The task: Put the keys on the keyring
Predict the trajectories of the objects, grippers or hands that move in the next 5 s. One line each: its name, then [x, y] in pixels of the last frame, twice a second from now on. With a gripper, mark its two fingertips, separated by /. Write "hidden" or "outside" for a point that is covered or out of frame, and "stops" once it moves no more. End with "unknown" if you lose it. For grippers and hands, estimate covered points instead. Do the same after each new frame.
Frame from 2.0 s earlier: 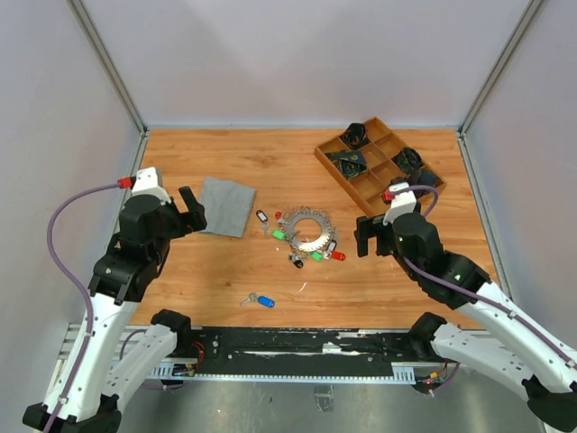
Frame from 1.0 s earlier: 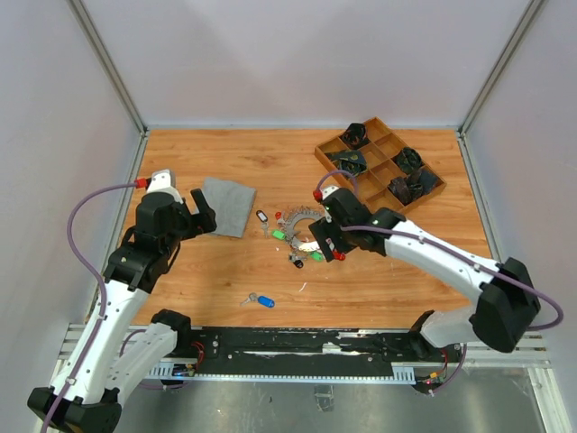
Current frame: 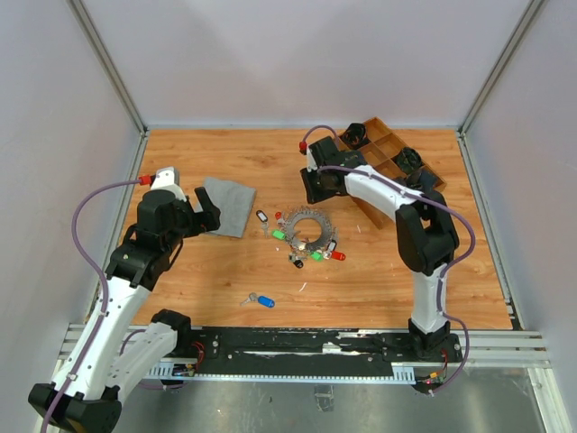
large metal keyring with tagged keys: [308, 234] [308, 234] [308, 234] [310, 227] [314, 221] [321, 232] [328, 243] [315, 221] [320, 238] [320, 229] [310, 243]
robot's left gripper: [186, 216]/[217, 209] [186, 216]/[217, 209] [186, 216]/[217, 209] [186, 216]/[217, 209] [194, 208]/[225, 206] [245, 199]/[266, 213] [287, 198]/[302, 211] [301, 201]/[313, 214] [309, 204]/[317, 213] [317, 208]/[319, 210] [313, 212]/[313, 212]
robot's right gripper: [308, 202]/[314, 200] [299, 205]/[302, 203] [303, 210]/[306, 209] [306, 208]/[307, 207] [317, 199]/[317, 199] [328, 203]/[328, 203] [324, 207]/[325, 206] [323, 203]/[323, 202] stops

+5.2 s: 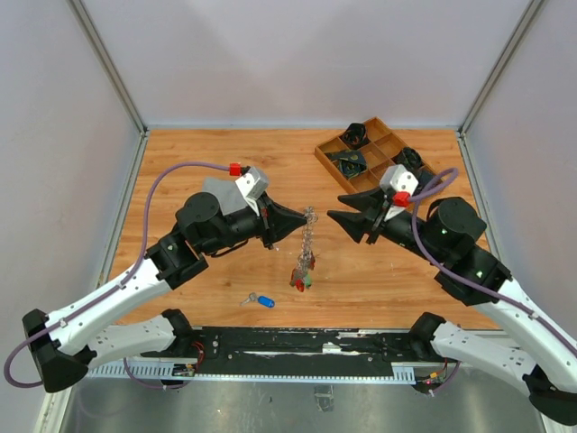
large metal keyring with tagged keys: [306, 251] [306, 229] [298, 253] [302, 263] [301, 265] [299, 260] [298, 258] [300, 268] [299, 264] [298, 262] [299, 269]
robot's left gripper: [307, 219]/[307, 219] [305, 217]/[305, 217] [298, 230]/[298, 230] [299, 241]/[299, 241] [298, 244]/[298, 244] [298, 245]/[298, 245] [298, 245]/[298, 245] stops
robot's right gripper: [328, 211]/[336, 198] [328, 242]/[331, 229] [317, 249]/[317, 244] [309, 245]/[309, 245] [304, 246]/[304, 246] [302, 241]/[302, 239] [302, 242]/[303, 229] [304, 244]/[304, 238] [310, 250]/[310, 243] [303, 254]/[303, 245] [300, 252]/[299, 248]

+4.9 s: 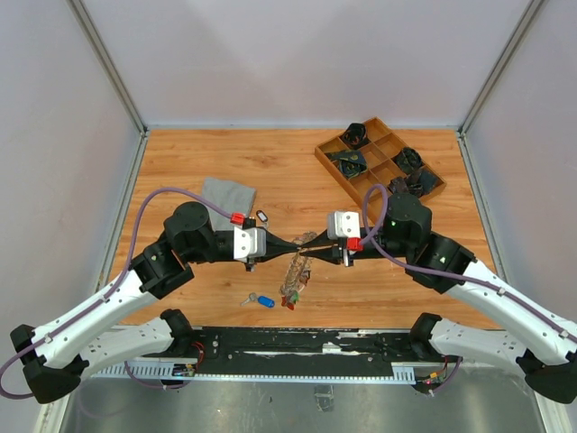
large metal keyring with tagged keys: [298, 270] [301, 262] [300, 257] [299, 248] [294, 249] [294, 257] [291, 258] [291, 261] [292, 263] [294, 258] [291, 269]
robot's left gripper: [299, 249]/[299, 249] [297, 242]/[298, 251] [283, 243]/[283, 245] [287, 245]/[288, 252] [288, 236]/[289, 246] [282, 227]/[285, 244] [279, 238]/[280, 242] [289, 242]/[289, 244] [287, 239]/[288, 244] stops
robot's right gripper: [300, 253]/[299, 248] [301, 246]/[301, 246] [296, 237]/[296, 236] [299, 224]/[299, 224] [297, 228]/[297, 227] [295, 234]/[295, 233] [295, 230]/[295, 229] [295, 231]/[295, 230] [293, 236]/[293, 235] [293, 239]/[293, 239] [291, 245]/[291, 244]

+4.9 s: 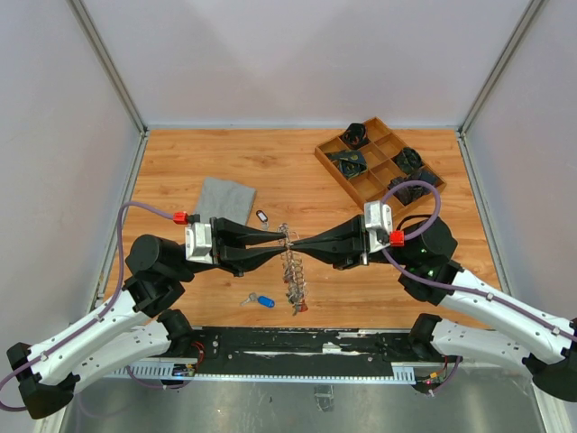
robot's left gripper: [286, 236]/[287, 246] [287, 242]/[288, 251] [289, 248]/[289, 248] [290, 246]/[290, 246] [288, 251]/[288, 251] [285, 261]/[285, 261] [286, 261]/[286, 261] [286, 259]/[286, 259] [286, 260]/[286, 260] [286, 258]/[286, 258] [284, 252]/[284, 259]
robot's right gripper: [291, 244]/[291, 244] [288, 245]/[288, 244] [288, 249]/[288, 243] [310, 257]/[310, 248] [306, 252]/[307, 244] [311, 252]/[311, 246] [304, 260]/[304, 255] [292, 264]/[292, 258] [289, 260]/[289, 256] [288, 257]/[287, 256] [294, 255]/[294, 255]

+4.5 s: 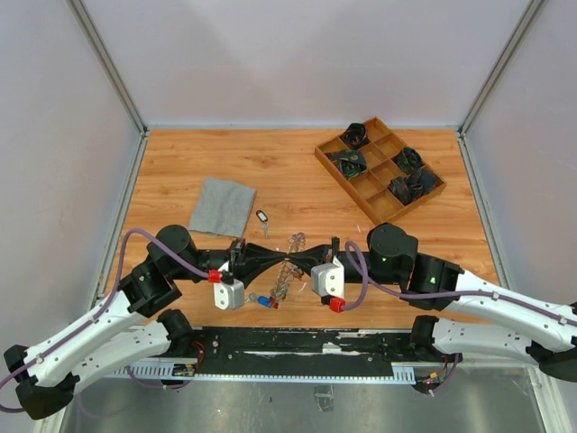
robot's right gripper: [288, 256]/[288, 256] [294, 255]/[294, 255] [292, 256]/[292, 256] [287, 259]/[287, 258] [285, 262]/[285, 261] [283, 266]/[283, 265] [282, 265]/[282, 264] [291, 263]/[291, 255] [298, 259]/[298, 251] [292, 263]/[292, 254] [287, 260]/[287, 257]

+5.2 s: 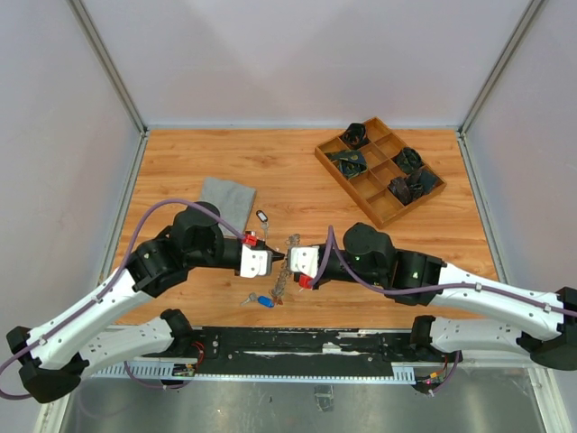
robot's left gripper: [284, 257]/[284, 258] [278, 247]/[279, 258] [280, 244]/[282, 253] [282, 253]/[282, 261] [283, 255]/[283, 262] [283, 257]/[283, 264] [283, 261]/[283, 261] [287, 258]/[287, 258] [286, 255]/[286, 255] [283, 258]/[283, 258] [283, 260]/[283, 260]

